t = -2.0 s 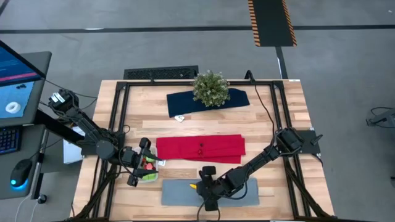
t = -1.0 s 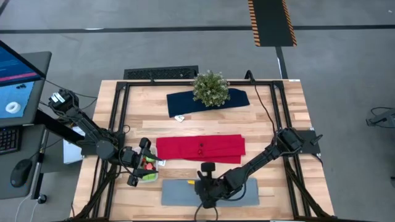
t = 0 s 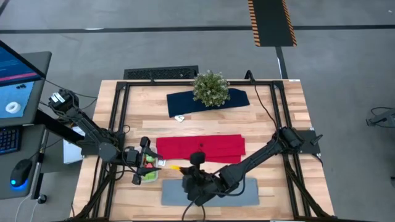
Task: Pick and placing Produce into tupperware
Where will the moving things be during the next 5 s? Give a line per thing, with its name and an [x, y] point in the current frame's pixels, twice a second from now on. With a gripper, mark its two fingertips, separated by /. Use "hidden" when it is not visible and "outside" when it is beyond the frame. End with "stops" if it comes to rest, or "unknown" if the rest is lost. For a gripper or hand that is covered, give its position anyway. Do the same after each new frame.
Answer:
yellow toy vegetable: [177, 168] [170, 165] [167, 164] [167, 163] [167, 163] [167, 162] [159, 157] [148, 153] [142, 154] [142, 159] [143, 162]
robot's left gripper: [164, 158]/[162, 168] [164, 157]/[162, 168] [164, 157]/[163, 165] [164, 160]/[163, 164] [164, 162]/[164, 162] [163, 162]/[163, 162] [155, 153]/[155, 153] [145, 151]/[145, 151] [138, 152]/[138, 152] [138, 152]/[139, 154] [144, 144]/[146, 151]
robot's right gripper: [181, 168]/[181, 167] [175, 166]/[175, 165] [173, 164]/[173, 163] [172, 163]/[172, 162] [173, 165]/[173, 163] [186, 169]/[187, 167] [203, 178]/[203, 175] [207, 176]/[208, 173] [207, 172]/[208, 169] stops

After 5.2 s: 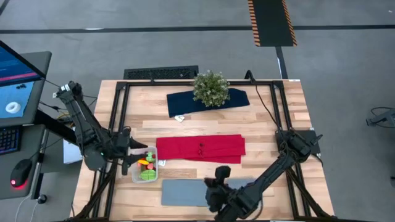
robot's left gripper: [149, 147]/[149, 155] [153, 160]/[150, 169] [161, 158]/[158, 168] [163, 156]/[161, 165] [165, 142]/[164, 151] stops
robot's right gripper: [205, 180]/[205, 177] outside outside [201, 200]/[200, 199] [209, 158]/[209, 157] [202, 149]/[202, 148] [202, 162]/[203, 161] [201, 172]/[201, 170] [197, 163]/[200, 158] [200, 163]/[204, 157] [201, 159]/[205, 155]

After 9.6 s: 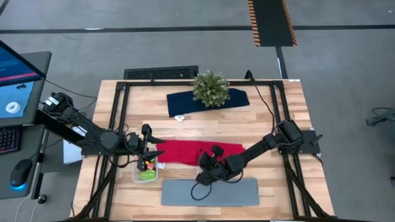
red toy pepper: [199, 157] [199, 157] [197, 158] [189, 161] [178, 163] [173, 161] [171, 159] [169, 158] stops
robot's left gripper: [166, 142]/[165, 151] [166, 142]/[166, 151] [166, 142]/[166, 151] [166, 142]/[165, 151] [167, 146]/[166, 154] [167, 152]/[166, 161] [167, 153]/[166, 162] [167, 154]/[165, 162] [168, 154]/[166, 162] [168, 155]/[166, 161] [167, 155]/[167, 159]
robot's right gripper: [200, 161]/[200, 160] [200, 162]/[200, 160] [200, 161]/[200, 160] [191, 167]/[191, 166] [181, 165]/[181, 164] [177, 162]/[177, 162] [174, 161]/[174, 161] [172, 159]/[172, 159] stops

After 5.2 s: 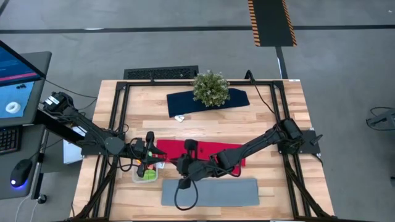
red toy pepper: [167, 157] [167, 154] [156, 155] [151, 158] [147, 160] [144, 165] stops
robot's left gripper: [167, 155]/[167, 159] [165, 152]/[165, 155] [158, 153]/[159, 156] [149, 166]/[150, 168] [143, 160]/[144, 163] [145, 161]/[146, 163] [157, 148]/[157, 151] [159, 134]/[160, 138] [162, 137]/[163, 141] [162, 136]/[163, 140] [164, 131]/[165, 135]
robot's right gripper: [171, 161]/[171, 159] [189, 166]/[191, 158] [205, 168]/[208, 161] [205, 168]/[208, 162] [205, 168]/[208, 162] [205, 168]/[208, 161] [205, 153]/[207, 147] [196, 158]/[197, 154] [202, 157]/[202, 156] [216, 155]/[216, 154] [217, 148]/[217, 146]

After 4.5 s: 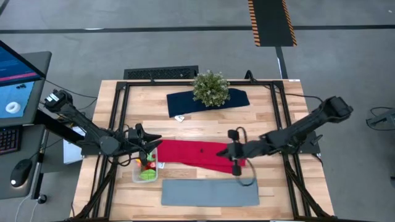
robot's right gripper: [216, 155]/[216, 154] [217, 148]/[217, 146] [206, 158]/[207, 151] [203, 156]/[204, 151] stops

